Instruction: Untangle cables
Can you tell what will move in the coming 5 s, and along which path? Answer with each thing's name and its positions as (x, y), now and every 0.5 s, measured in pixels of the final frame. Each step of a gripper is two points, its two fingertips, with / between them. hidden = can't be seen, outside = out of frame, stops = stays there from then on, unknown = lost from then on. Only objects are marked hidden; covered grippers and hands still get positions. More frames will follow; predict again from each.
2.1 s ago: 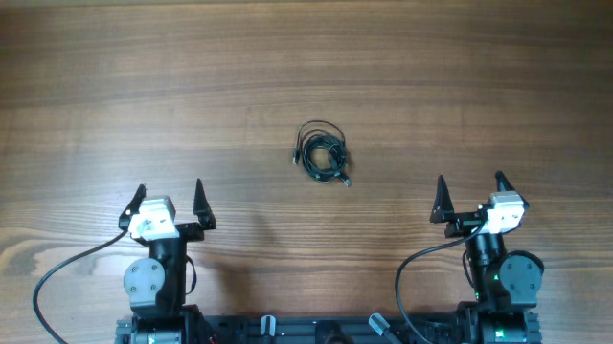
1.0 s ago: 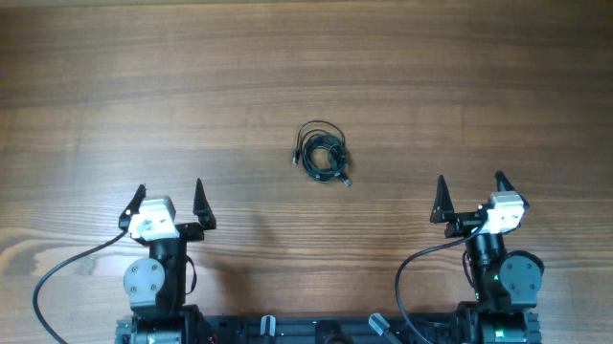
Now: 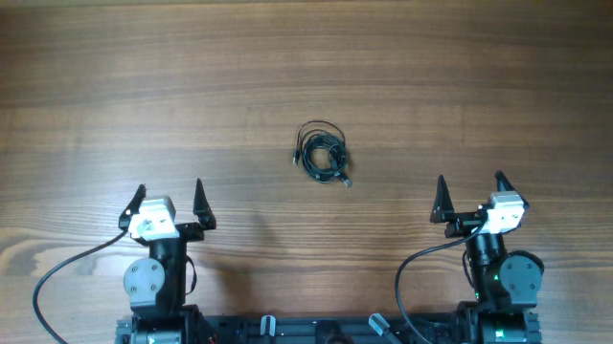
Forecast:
robot's left gripper: (143, 186)/(196, 180) (143, 186)/(196, 180) (143, 186)/(196, 180) (143, 186)/(196, 180) (143, 186)/(196, 180) (143, 186)/(196, 180) (147, 185)/(198, 180) (178, 167)/(223, 184) (159, 176)/(205, 164) (192, 185)/(233, 162) (237, 186)/(283, 173)

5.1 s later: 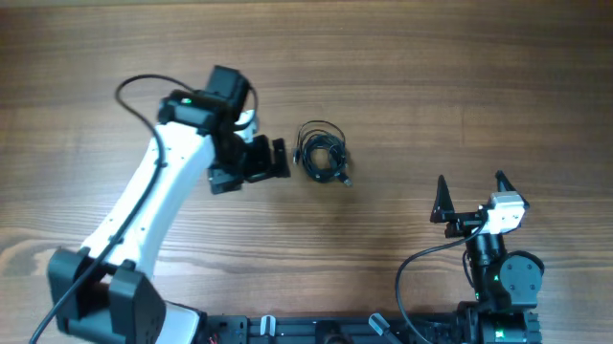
robot's left gripper: (244, 185)/(289, 174) (278, 181)/(323, 176) (287, 187)/(331, 184) (291, 181)/(335, 178) (260, 170)/(303, 159) (255, 168)/(298, 157) stops

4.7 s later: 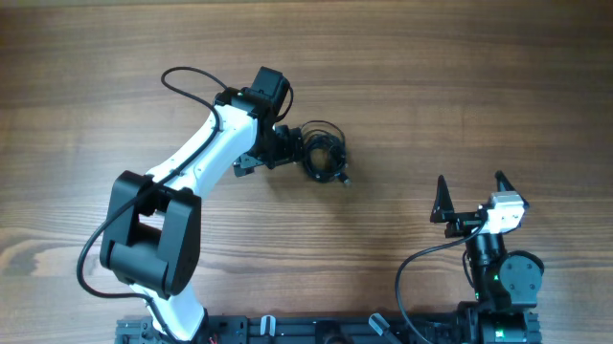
tangled black cables: (323, 155) (323, 155) (323, 155) (325, 157) (323, 161) (315, 166) (307, 171) (307, 168) (342, 154) (355, 175) (364, 182)
robot's left gripper: (254, 168)/(297, 157) (258, 169)/(301, 158) (275, 165)/(318, 157) (297, 167)/(318, 162) (314, 169)/(314, 169) (311, 132)/(311, 132) (295, 148)/(295, 148) (295, 146)/(295, 146) (345, 115)/(345, 115) (369, 119)/(369, 119) (378, 113)/(378, 113)
robot's right gripper: (442, 177)/(495, 173) (442, 177)/(495, 173) (442, 177)/(495, 173) (442, 177)/(495, 173) (442, 177)/(495, 173) (442, 177)/(495, 173) (435, 178)/(484, 171) (420, 221)/(427, 186) (432, 212)/(467, 206) (426, 199)/(459, 201) (409, 213)/(442, 200)

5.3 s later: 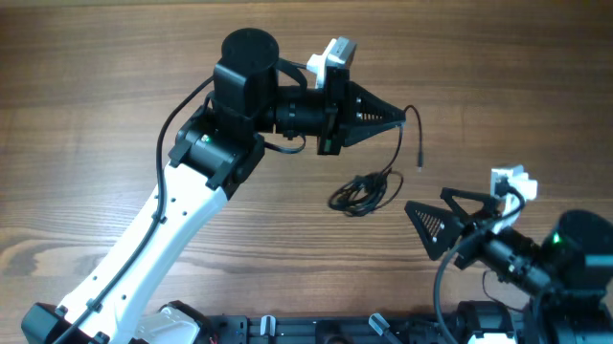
tangled black cables: (370, 186) (399, 173) (392, 174) (383, 174) (372, 174) (374, 162) (371, 161) (371, 160) (373, 166) (368, 176) (363, 186)
robot's left gripper: (401, 118)/(401, 118) (402, 113)/(402, 113) (401, 108)/(401, 108) (398, 105)/(398, 104) (398, 104)/(398, 104) (395, 97)/(395, 96) (388, 95)/(388, 95) (387, 91)/(387, 91) (386, 92)/(386, 91) (386, 92)/(386, 92) (322, 122)/(322, 122)
robot's right gripper: (408, 204)/(441, 191) (395, 185)/(420, 185) (392, 178)/(406, 186) (388, 175)/(400, 188) (394, 164)/(404, 178) (377, 172)/(388, 192) (380, 174)/(396, 192) (376, 175)/(391, 198) (383, 157)/(393, 176) (369, 153)/(369, 154) (372, 156)/(373, 157)

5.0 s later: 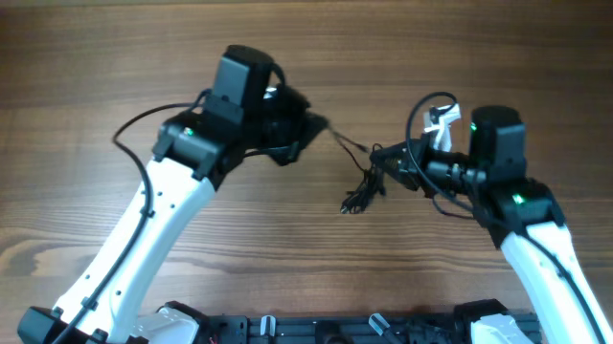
tangled black cables: (363, 186) (370, 191) (378, 195) (373, 182) (370, 172) (366, 187) (365, 197) stops
robot's left gripper: (322, 122)/(322, 122) (236, 149)/(238, 144) (234, 154)/(244, 140) (263, 155)/(284, 135) (259, 160)/(291, 132) (260, 165)/(291, 137) (259, 166)/(292, 137) stops
robot's right gripper: (372, 156)/(373, 157) (385, 125)/(385, 125) (384, 115)/(384, 115) (382, 95)/(381, 95) (359, 107)/(359, 108) (357, 106)/(357, 106) (387, 86)/(384, 86) (346, 123)/(346, 123) (355, 105)/(355, 104) (337, 124)/(337, 124) (368, 122)/(368, 122)

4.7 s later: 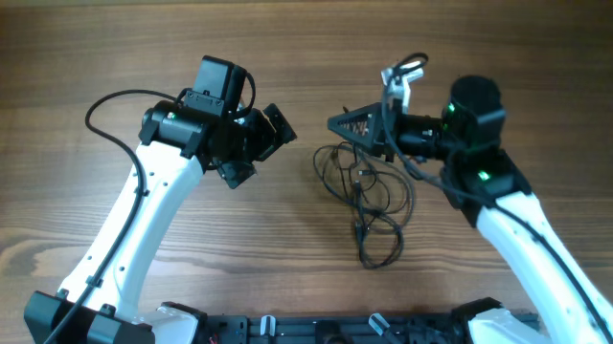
tangled black cables: (366, 198) (370, 199) (368, 200) (360, 199) (358, 199) (358, 199) (353, 193) (339, 161) (317, 144) (307, 143) (318, 160)
robot's left gripper: (255, 167)/(293, 134) (255, 167)/(293, 134) (269, 171)/(310, 143) (264, 179)/(305, 153) (232, 178)/(266, 144) (219, 183)/(253, 148) stops
robot's right gripper: (331, 122)/(331, 122) (407, 126)/(407, 126) (419, 112)/(421, 113) (386, 161)/(421, 176) (366, 214)/(395, 218) (366, 228)/(378, 229) (332, 176)/(332, 176) (381, 22)/(382, 22) (310, 26)/(310, 26) (375, 73)/(375, 73) outside

